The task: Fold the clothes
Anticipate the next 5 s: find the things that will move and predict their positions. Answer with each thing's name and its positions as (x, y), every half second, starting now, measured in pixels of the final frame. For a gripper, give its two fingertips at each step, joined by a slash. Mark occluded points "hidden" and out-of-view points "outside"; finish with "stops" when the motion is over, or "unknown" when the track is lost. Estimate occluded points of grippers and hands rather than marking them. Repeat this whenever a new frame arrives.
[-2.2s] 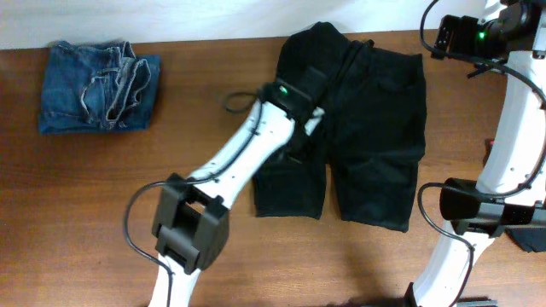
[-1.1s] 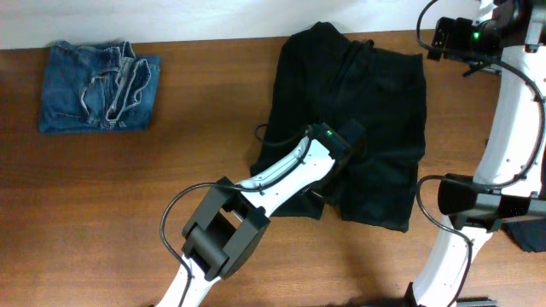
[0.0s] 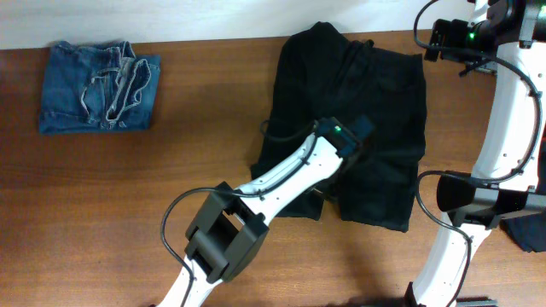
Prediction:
black pants: (345, 128) (345, 128) (345, 127) (347, 125) (343, 125) (335, 122) (329, 122) (325, 122) stops
robot's left gripper: (303, 182)/(323, 194) (303, 186)/(328, 204) (306, 196)/(311, 199) (311, 183)/(314, 186) (284, 175)/(288, 177) (223, 146)/(228, 148) (193, 141)/(201, 143) (158, 126)/(194, 131) (207, 134)/(207, 134) (221, 149)/(221, 149) (202, 136)/(203, 136)
robot's right gripper: (430, 51)/(477, 63) (426, 59)/(472, 70) (426, 59)/(472, 70) (425, 59)/(472, 70) (425, 59)/(472, 70) (425, 59)/(472, 70) (415, 58)/(459, 70) (367, 86)/(405, 94) (362, 100)/(364, 101) (378, 114)/(378, 114) (400, 116)/(400, 116)

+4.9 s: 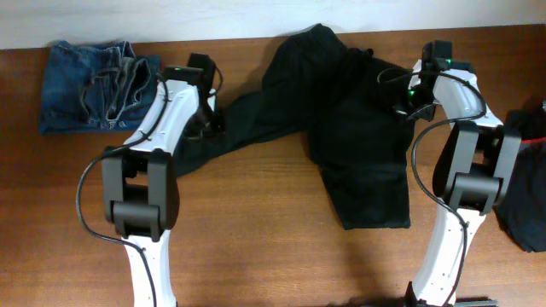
black pants: (322, 121) (318, 120) (325, 122) (340, 125) (363, 131) (364, 131) (362, 131) (355, 130) (349, 129) stops
robot's left gripper: (212, 143)/(213, 143) (188, 136)/(190, 136) (175, 127)/(180, 127) (175, 118)/(197, 119) (210, 112)/(223, 113) (245, 126)/(249, 126) (231, 117)/(235, 117) (205, 113)/(222, 112) (182, 100)/(207, 98) (177, 87)/(205, 84) (179, 97)/(207, 93)
robot's right gripper: (399, 115)/(399, 115) (402, 118)/(403, 118) (422, 125)/(422, 125) (440, 135)/(440, 135) (465, 152)/(465, 152) (464, 151)/(464, 151) (462, 151)/(462, 151) (440, 148)/(446, 152) (442, 133)/(461, 149) (401, 106)/(424, 116) (333, 61)/(370, 57)

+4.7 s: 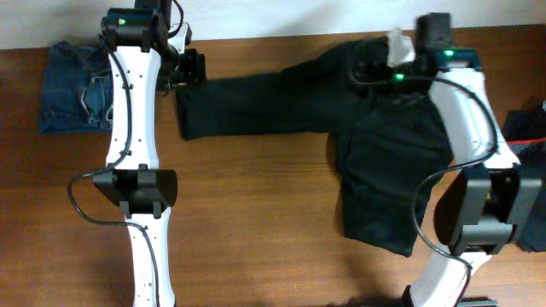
black pants: (347, 129) (347, 129) (347, 129) (348, 129) (349, 129) (351, 130) (353, 130) (353, 130) (353, 130) (357, 135) (362, 139)
robot's left gripper: (177, 86)/(205, 83) (187, 97)/(202, 94) (220, 123)/(220, 123) (224, 124)/(224, 124) (223, 130)/(223, 130) (203, 101)/(207, 101) (216, 76)/(222, 76) (232, 96)/(239, 95) (215, 99)/(224, 99) (190, 96)/(202, 95) (180, 78)/(193, 77)
robot's right gripper: (350, 83)/(384, 85) (337, 72)/(367, 70) (347, 72)/(349, 72) (352, 72)/(353, 73) (387, 73)/(387, 73) (401, 79)/(401, 79) (403, 80)/(403, 80) (403, 80)/(403, 80) (403, 80)/(403, 80) (391, 75)/(407, 82) (389, 84)/(423, 96)

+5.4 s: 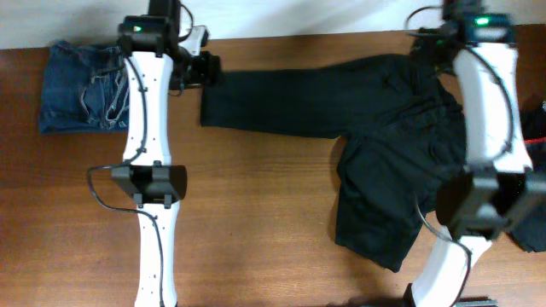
black pants: (364, 139) (364, 139) (364, 139) (364, 139) (364, 139) (364, 139) (364, 139) (362, 139) (358, 137) (345, 136) (335, 140)
robot's left gripper: (198, 84)/(225, 82) (219, 59)/(261, 67) (273, 141)/(314, 158) (323, 221)/(326, 223) (352, 227)/(352, 227) (361, 240)/(361, 240) (348, 238)/(348, 238) (338, 234)/(338, 234) (288, 205)/(288, 205) (227, 189)/(227, 189) (213, 202)/(213, 202)
robot's right gripper: (425, 54)/(467, 69) (465, 93)/(518, 112) (454, 101)/(506, 118) (454, 100)/(506, 116) (454, 96)/(506, 112) (452, 93)/(503, 110) (451, 93)/(502, 110) (451, 93)/(502, 110) (451, 93)/(502, 111) (451, 93)/(502, 111) (448, 93)/(498, 110)

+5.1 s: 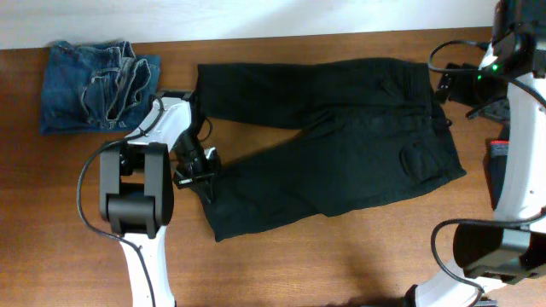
robot's left gripper: (211, 202)/(211, 202) (201, 186)/(201, 186) (252, 216)/(252, 216) (246, 230)/(246, 230) (238, 230)/(240, 230) (234, 230)/(235, 231) (233, 230)/(236, 231) (233, 217)/(233, 217) (230, 178)/(249, 182) (211, 107)/(252, 109) (189, 47)/(231, 50)
robot's right gripper: (443, 98)/(492, 115) (409, 115)/(450, 130) (397, 136)/(418, 144) (396, 155)/(401, 157) (407, 159)/(412, 161) (416, 167)/(419, 168) (430, 173)/(433, 175) (437, 171)/(442, 174) (425, 129)/(438, 137) (423, 77)/(452, 91) (421, 50)/(455, 59)

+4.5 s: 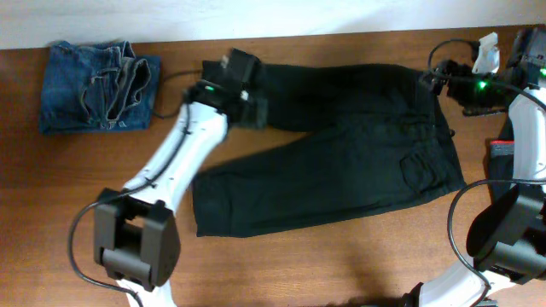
robot's left gripper: (211, 107)/(252, 109) (189, 47)/(231, 50) (197, 48)/(231, 50) (203, 51)/(235, 53) (204, 61)/(235, 63) (197, 64)/(227, 65) (211, 67)/(219, 67) (212, 68)/(218, 68) (215, 62)/(217, 62) (210, 63)/(221, 63) (208, 56)/(226, 56)
robot's right gripper: (423, 77)/(452, 91) (421, 50)/(455, 59) (417, 52)/(450, 62) (413, 68)/(443, 80) (412, 69)/(441, 80) (410, 70)/(440, 82) (414, 75)/(427, 80) (419, 75)/(420, 75) (422, 64)/(424, 65) (421, 61)/(426, 63) (422, 57)/(427, 59)

